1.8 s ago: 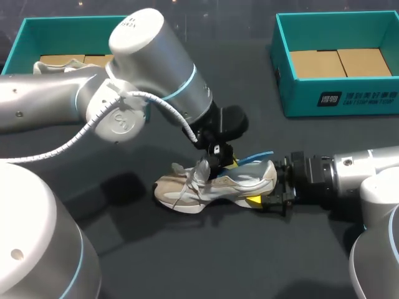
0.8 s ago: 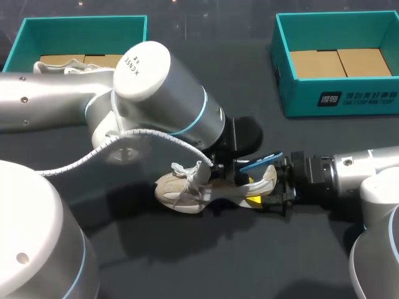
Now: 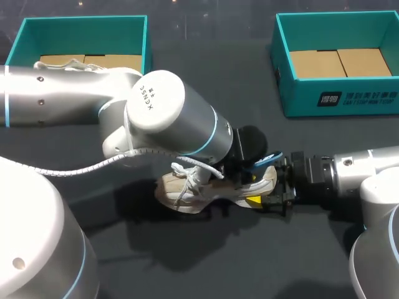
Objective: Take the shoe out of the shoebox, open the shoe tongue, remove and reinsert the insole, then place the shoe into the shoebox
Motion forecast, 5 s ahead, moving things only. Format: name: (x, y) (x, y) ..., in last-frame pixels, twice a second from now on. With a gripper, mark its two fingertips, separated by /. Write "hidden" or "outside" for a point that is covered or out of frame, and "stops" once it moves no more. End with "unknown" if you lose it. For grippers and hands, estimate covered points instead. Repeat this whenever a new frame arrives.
blue and black insole: (228, 173) (230, 171) (232, 169) (234, 166) (235, 154) (237, 143) (239, 126) (229, 113) (214, 110) (199, 115) (197, 117)
robot's left gripper: (248, 163)/(252, 178) (253, 164)/(253, 166) (252, 161)/(254, 166) (256, 163)/(256, 164) (269, 144)/(269, 145) (257, 135)/(257, 136) (265, 110)/(265, 111) (245, 102)/(245, 103) (226, 98)/(226, 99) (212, 97)/(212, 98) (201, 99)/(200, 100)

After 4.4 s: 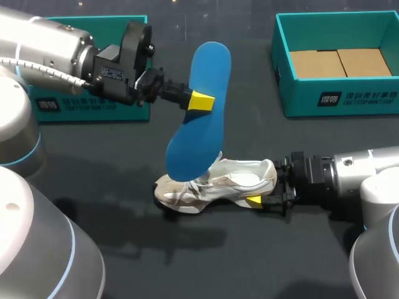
blue and black insole: (199, 114) (197, 117) (195, 119) (193, 122) stops
robot's left gripper: (213, 103)/(213, 104) (204, 97)/(204, 98) (199, 108)/(199, 109) stops
robot's right gripper: (247, 200)/(247, 175) (247, 200)/(247, 175) (247, 200)/(247, 175) (247, 200)/(247, 175) (250, 203)/(252, 175) (265, 201)/(265, 174) (272, 194)/(274, 166) (262, 188)/(266, 161) (259, 184)/(269, 160) (246, 182)/(257, 158) (236, 175)/(244, 149)

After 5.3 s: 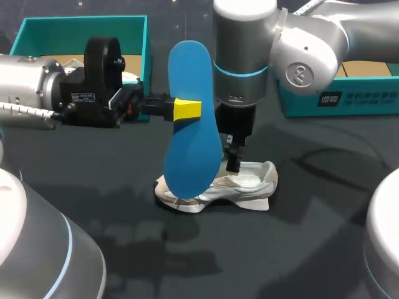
white and beige sneaker: (216, 187) (216, 187) (215, 186) (214, 183) (212, 179) (213, 178) (216, 176) (214, 171) (216, 164) (220, 171) (221, 173)
robot's right gripper: (233, 176)/(239, 150) (232, 181)/(235, 160) (234, 181)/(235, 168) (233, 176)/(233, 175) (233, 171)/(234, 170) (234, 173)/(235, 172) (231, 177)/(233, 176) (229, 177)/(230, 177) (233, 173)/(234, 173) (237, 178)/(238, 178) (239, 181)/(240, 180)

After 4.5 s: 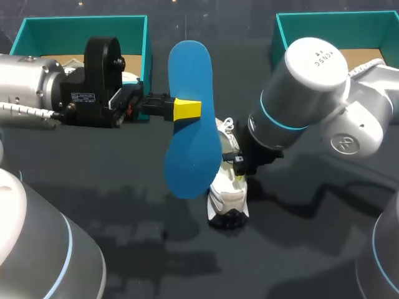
blue and black insole: (193, 122) (193, 122) (193, 122) (193, 122) (193, 122) (193, 122) (192, 121) (192, 101) (197, 100) (203, 102) (208, 105)
robot's left gripper: (201, 108)/(200, 109) (201, 108)/(200, 109) (201, 108)/(200, 109) (201, 108)/(200, 109) (201, 108)/(200, 109) (201, 108)/(200, 109) (201, 108)/(200, 109) (199, 97)/(199, 98) (206, 101)/(206, 103) (208, 104)/(208, 106) (213, 115)/(214, 117)
robot's right gripper: (237, 178)/(238, 178) (239, 181)/(240, 180) (230, 180)/(245, 180) (219, 171)/(248, 170) (230, 161)/(255, 160) (248, 151)/(264, 153) (250, 130)/(262, 143) (252, 113)/(260, 135) (255, 104)/(260, 127) (258, 93)/(261, 119) (256, 86)/(260, 113)

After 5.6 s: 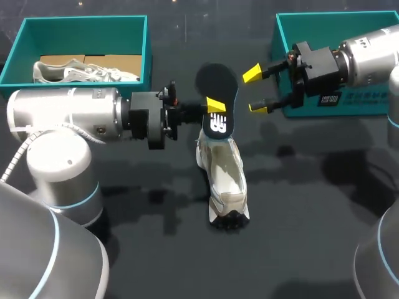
blue and black insole: (217, 100) (226, 97) (229, 98) (229, 100) (230, 104) (231, 108) (228, 115) (224, 121) stops
robot's left gripper: (224, 111)/(224, 112) (235, 108)/(234, 110) (239, 109)/(239, 110) (239, 111)/(239, 113) (240, 110)/(239, 114) (209, 92)/(202, 116) (192, 77)/(183, 107) (198, 57)/(177, 84) (218, 32)/(190, 58) (235, 34)/(198, 54) (240, 38)/(199, 49)
robot's right gripper: (243, 81)/(249, 107) (232, 86)/(236, 103) (228, 90)/(230, 99) (228, 94)/(229, 99) (227, 95)/(227, 97) (231, 105)/(231, 106) (231, 107)/(231, 109) (223, 116)/(223, 118) stops

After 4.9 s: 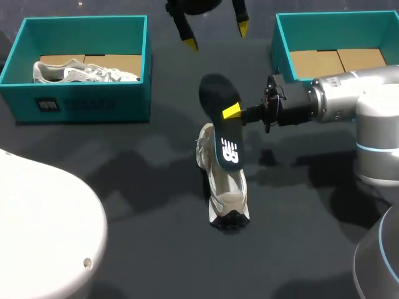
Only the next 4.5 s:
robot's left gripper: (239, 35)/(199, 48) (246, 46)/(204, 53) (254, 43)/(212, 53) (234, 52)/(195, 71) (217, 53)/(182, 78) (198, 65)/(169, 89) (191, 71)/(169, 99) (202, 76)/(186, 105) (203, 85)/(194, 114) (212, 94)/(205, 122)

